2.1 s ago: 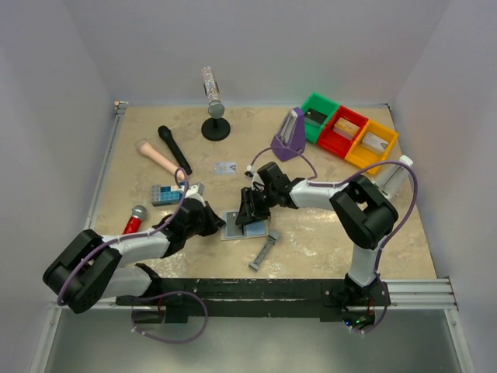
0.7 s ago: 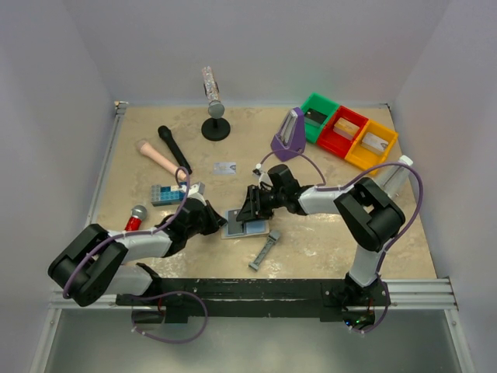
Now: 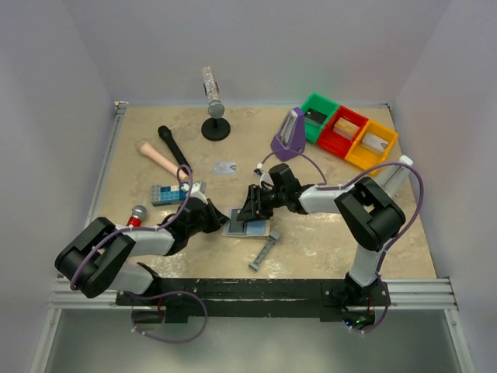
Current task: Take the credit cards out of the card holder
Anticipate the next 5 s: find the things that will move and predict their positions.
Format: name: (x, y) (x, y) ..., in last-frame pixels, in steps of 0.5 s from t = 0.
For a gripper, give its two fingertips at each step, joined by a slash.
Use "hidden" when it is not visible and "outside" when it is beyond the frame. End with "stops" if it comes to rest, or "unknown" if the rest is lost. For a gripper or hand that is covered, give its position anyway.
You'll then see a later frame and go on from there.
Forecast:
black credit card: (238, 221) (239, 221) (239, 221) (240, 221) (241, 221) (243, 221) (245, 220) (248, 219) (248, 219) (251, 218) (260, 216)
robot's right gripper: (237, 219)/(243, 220) (235, 216)/(241, 218) (233, 216)/(239, 218) (231, 219)/(237, 221) (233, 222)/(239, 223) (235, 219)/(240, 220) (239, 219)/(244, 220) (242, 219)/(246, 219) (245, 219)/(248, 219) (249, 219)/(249, 219) (259, 217)/(259, 217)

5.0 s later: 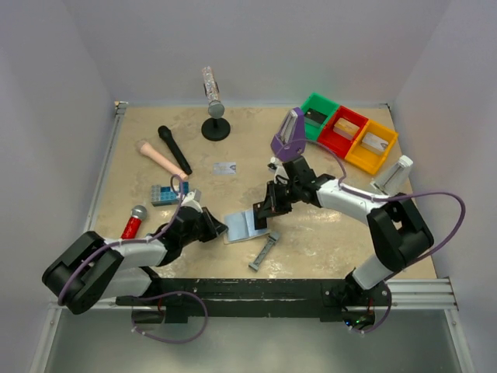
black credit card: (260, 216) (261, 237) (262, 256) (258, 256) (256, 255) (256, 250) (254, 241) (247, 222) (246, 221) (247, 224) (248, 226)
robot's left gripper: (225, 227)/(226, 226) (220, 206)/(234, 204) (233, 216)/(240, 225) (240, 231)/(242, 241) (244, 240)/(245, 244) (245, 245)/(245, 245) (241, 236)/(241, 236) (234, 220)/(234, 220) (233, 220)/(233, 220) (233, 218)/(234, 220) (237, 222)/(237, 222)
robot's right gripper: (259, 217)/(259, 217) (266, 221)/(266, 221) (262, 258)/(262, 258) (258, 257)/(258, 257) (255, 255)/(255, 255) (255, 256)/(256, 255) (256, 244)/(260, 234) (252, 232)/(259, 227) (254, 218)/(255, 217) (255, 220)/(255, 220) (256, 223)/(256, 223)

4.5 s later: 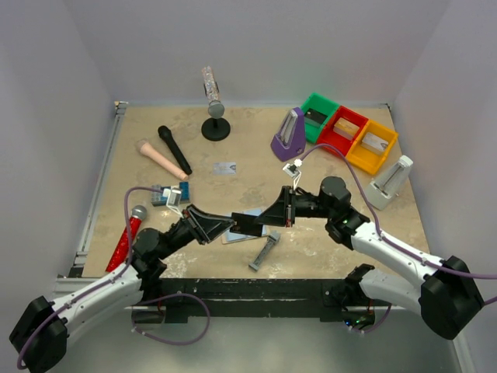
black credit card: (247, 225) (248, 226) (245, 201) (251, 178) (256, 170) stops
robot's left gripper: (233, 218)/(234, 220) (237, 222)/(237, 222) (234, 198)/(234, 198) (241, 178)/(241, 178) (250, 164)/(250, 164) (249, 163)/(249, 163) (248, 163)/(248, 163) (244, 162)/(248, 161) (237, 168)/(241, 167) (232, 196)/(238, 194) (210, 223)/(216, 221)
robot's right gripper: (255, 220)/(255, 220) (255, 223)/(256, 222) (277, 223)/(290, 210) (281, 239)/(296, 227) (281, 240)/(296, 228) (280, 240)/(295, 228) (280, 240)/(295, 228) (279, 239)/(294, 228) (278, 238)/(294, 228) (269, 223)/(287, 217) (266, 214)/(279, 211)

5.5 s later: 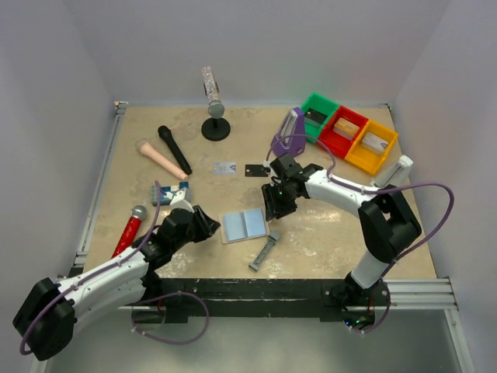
robot's left gripper: (213, 225)/(218, 223) (214, 226)/(220, 224) (219, 227)/(226, 225) (216, 228)/(226, 225) (217, 228)/(227, 225) (222, 228)/(231, 226) (227, 229)/(235, 227) (233, 227)/(241, 225) (249, 227)/(256, 226) (225, 223)/(236, 221) (217, 230)/(229, 227)
robot's right gripper: (268, 219)/(276, 217) (269, 219)/(269, 219) (263, 223)/(263, 223) (261, 222)/(261, 222) (261, 222)/(261, 222) (260, 223)/(260, 223) stops

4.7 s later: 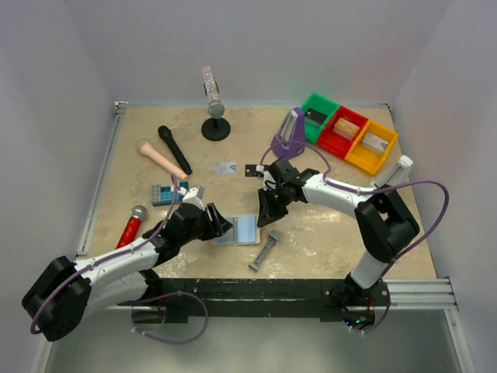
robot's left gripper: (219, 227)/(231, 224) (217, 230)/(228, 228) (219, 231)/(230, 229) (227, 232)/(237, 230) (233, 231)/(242, 230) (247, 226)/(257, 226) (228, 224)/(234, 223) (222, 225)/(224, 225) (218, 228)/(218, 228) stops
robot's right gripper: (260, 225)/(260, 225) (260, 226)/(260, 226) (260, 226)/(260, 226) (259, 226)/(259, 226) (258, 226)/(259, 226) (259, 227)/(259, 227) (257, 223)/(264, 222) (250, 210)/(254, 209) (232, 227)/(236, 226) (233, 232)/(236, 232) (232, 232)/(236, 232)

